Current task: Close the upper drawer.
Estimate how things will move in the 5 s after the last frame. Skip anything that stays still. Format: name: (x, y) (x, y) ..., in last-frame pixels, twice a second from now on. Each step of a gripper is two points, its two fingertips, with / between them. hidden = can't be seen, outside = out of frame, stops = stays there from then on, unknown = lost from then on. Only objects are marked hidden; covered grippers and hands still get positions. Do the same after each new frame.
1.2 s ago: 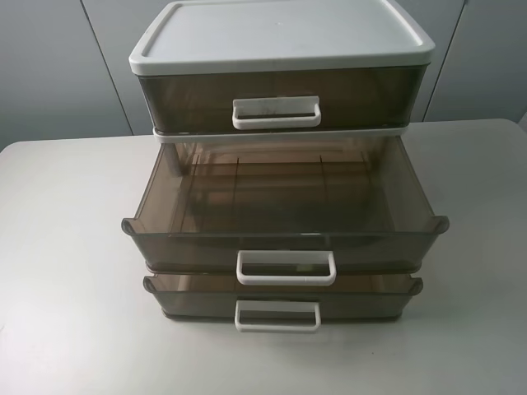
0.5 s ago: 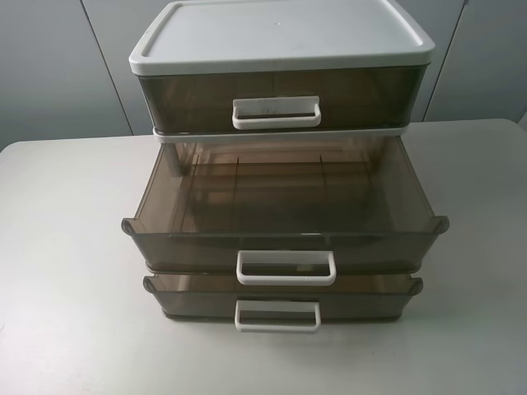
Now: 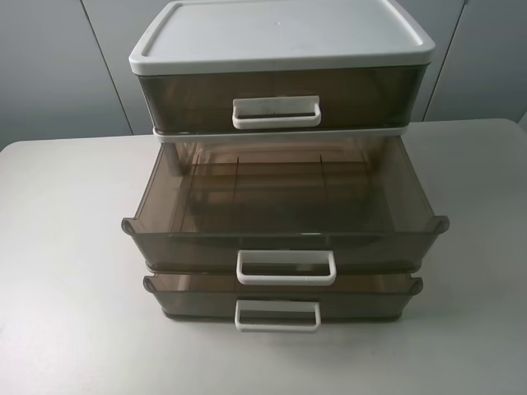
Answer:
translucent brown drawer with white handle: (282, 197) (282, 197) (282, 197) (282, 197) (282, 197) (284, 194) (286, 178) (283, 164) (282, 160) (282, 159) (281, 150)
black robot gripper: outside outside (366, 174)/(413, 105) (326, 237)/(365, 155) (278, 312)/(308, 215) (247, 355)/(270, 251) (260, 313)/(280, 224) (257, 281)/(279, 197) (239, 299)/(268, 201) (242, 324)/(266, 232) (249, 302)/(268, 221)

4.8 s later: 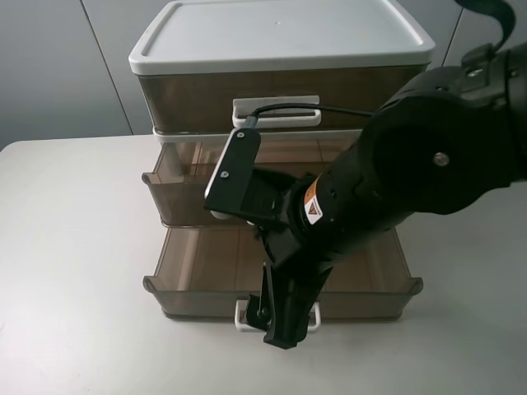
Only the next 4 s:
translucent brown drawer with white handle: (282, 157) (281, 139) (280, 129) stops
black robot gripper: (244, 318)/(263, 234) (256, 279)/(274, 203) (266, 258)/(282, 187) (257, 266)/(276, 183) outside outside outside outside outside

